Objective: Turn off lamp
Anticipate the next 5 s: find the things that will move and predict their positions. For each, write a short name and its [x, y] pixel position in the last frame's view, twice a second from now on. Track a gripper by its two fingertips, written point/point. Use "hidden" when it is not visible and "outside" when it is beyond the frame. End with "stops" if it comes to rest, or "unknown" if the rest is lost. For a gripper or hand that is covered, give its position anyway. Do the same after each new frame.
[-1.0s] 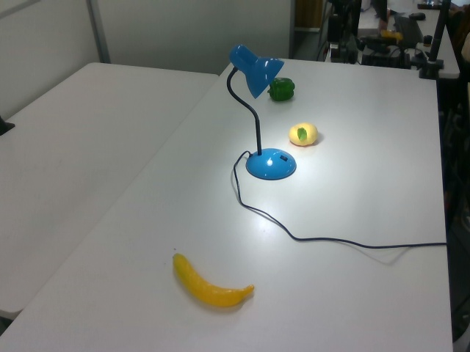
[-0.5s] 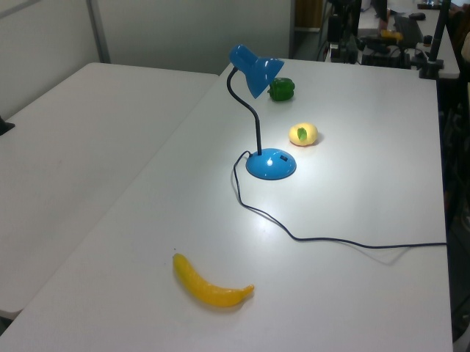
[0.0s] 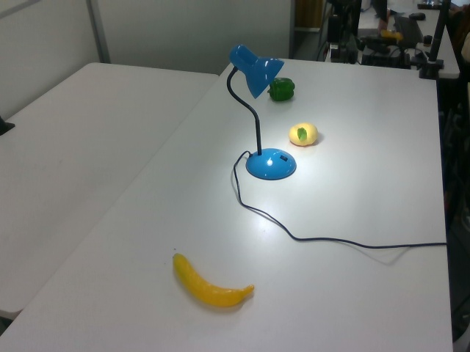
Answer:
gripper: [344, 42]/[335, 57] [344, 43]/[335, 57] [341, 54]/[339, 57] [340, 69]/[339, 69] [328, 102]/[328, 102] [316, 133]/[316, 133] [296, 149]/[296, 149] [286, 157]/[286, 157] stops

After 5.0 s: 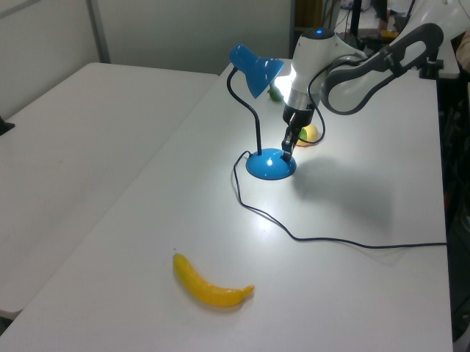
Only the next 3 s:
gripper: [287, 159]/[286, 159] [288, 160]/[288, 160] [299, 165]/[299, 165] [312, 147]/[312, 147] [320, 106]/[320, 106] [319, 77]/[319, 77] [332, 60]/[324, 71]

